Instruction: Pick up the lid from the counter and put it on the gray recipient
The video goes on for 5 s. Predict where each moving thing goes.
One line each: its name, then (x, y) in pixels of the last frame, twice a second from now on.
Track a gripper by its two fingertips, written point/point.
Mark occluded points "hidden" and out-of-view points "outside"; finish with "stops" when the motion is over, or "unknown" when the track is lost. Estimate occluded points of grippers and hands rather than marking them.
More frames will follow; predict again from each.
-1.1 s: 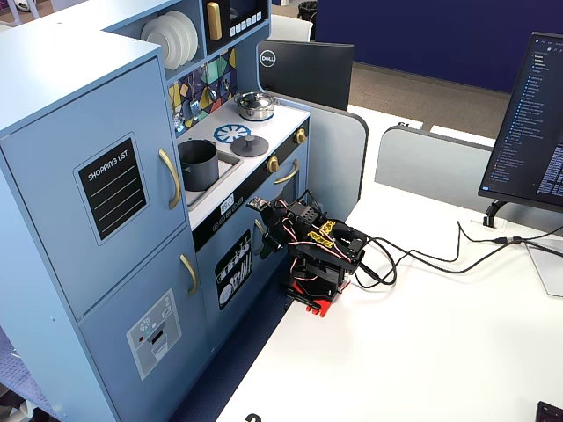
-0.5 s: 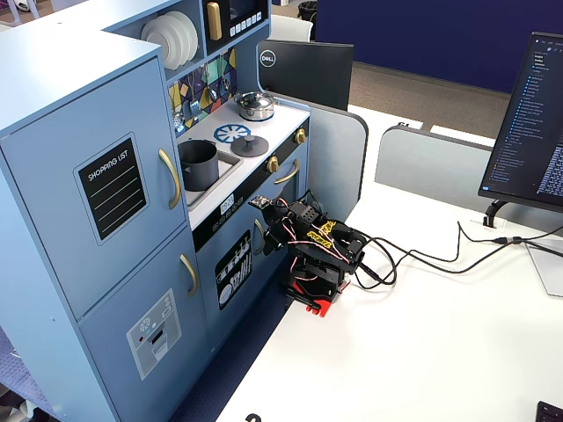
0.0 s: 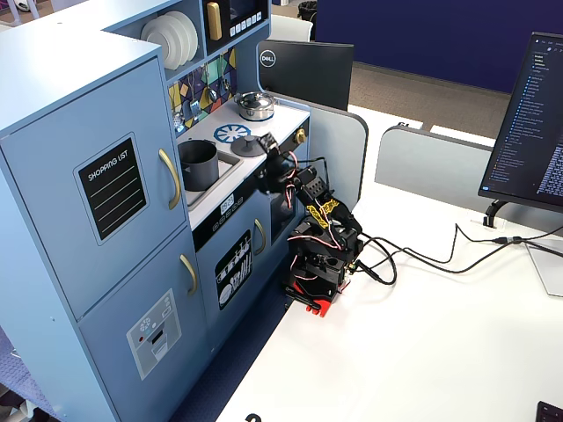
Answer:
gray round lid: (250, 146) (250, 146) (250, 146) (250, 146) (250, 146) (249, 145) (235, 134) (210, 124) (204, 136) (198, 148) (197, 148)
black robot gripper: (245, 186)/(248, 183) (243, 170)/(247, 167) (240, 154)/(246, 151) (238, 144)/(247, 140) (238, 142)/(249, 137) (241, 138)/(250, 135) (228, 127)/(234, 124) (204, 119)/(209, 114) (198, 132)/(203, 127) (191, 146)/(196, 140) (188, 149)/(196, 140)

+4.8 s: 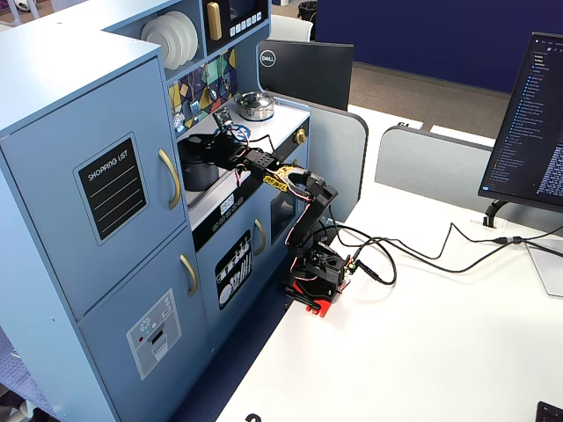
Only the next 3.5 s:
black robot gripper: (189, 147)/(195, 140) (186, 151)/(197, 141) (188, 156)/(204, 143) (225, 189)/(235, 181) (255, 238)/(258, 235) (261, 258)/(263, 256) stops

